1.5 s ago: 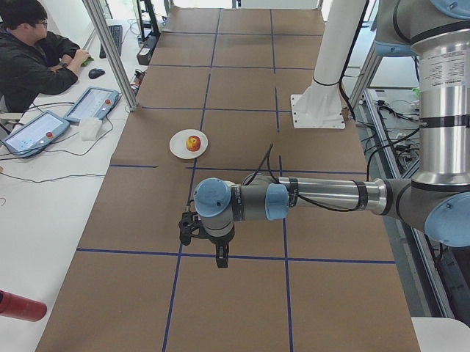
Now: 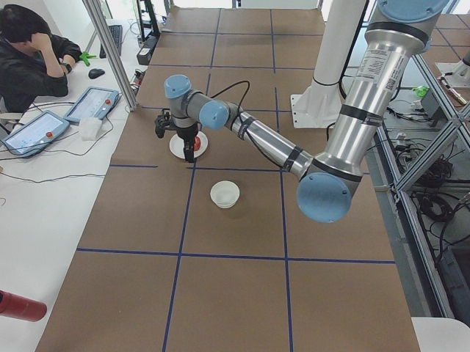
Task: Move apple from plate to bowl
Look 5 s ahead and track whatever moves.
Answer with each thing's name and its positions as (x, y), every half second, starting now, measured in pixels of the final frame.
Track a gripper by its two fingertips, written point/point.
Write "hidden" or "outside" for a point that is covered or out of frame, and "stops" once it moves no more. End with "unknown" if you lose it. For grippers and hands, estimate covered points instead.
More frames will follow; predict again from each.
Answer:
red and yellow apple: (193, 143) (193, 143) (193, 143) (193, 143) (193, 143) (194, 141) (195, 137) (204, 142) (212, 157) (219, 173) (225, 187)
black robot gripper: (189, 162)/(191, 151) (189, 156)/(191, 146) (189, 151)/(190, 140) (190, 149)/(191, 138) (192, 150)/(193, 140) (193, 149)/(194, 138) (194, 146)/(195, 135) (204, 152)/(205, 140) (211, 167)/(213, 155) (219, 183)/(220, 170) (226, 197)/(227, 183)

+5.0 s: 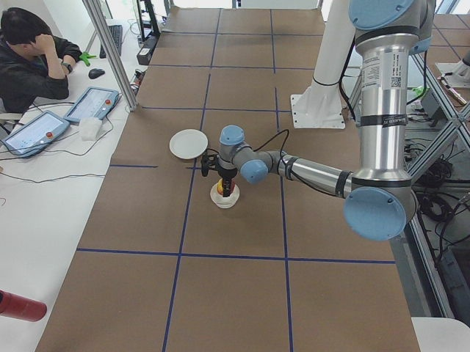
black robot gripper: (226, 197)/(227, 183) (226, 197)/(227, 184) (227, 198)/(227, 185) (223, 199)/(224, 186) (206, 201)/(208, 189) (190, 206)/(193, 194) (194, 247)/(195, 235) (195, 259)/(196, 246) (196, 269)/(197, 256) stops

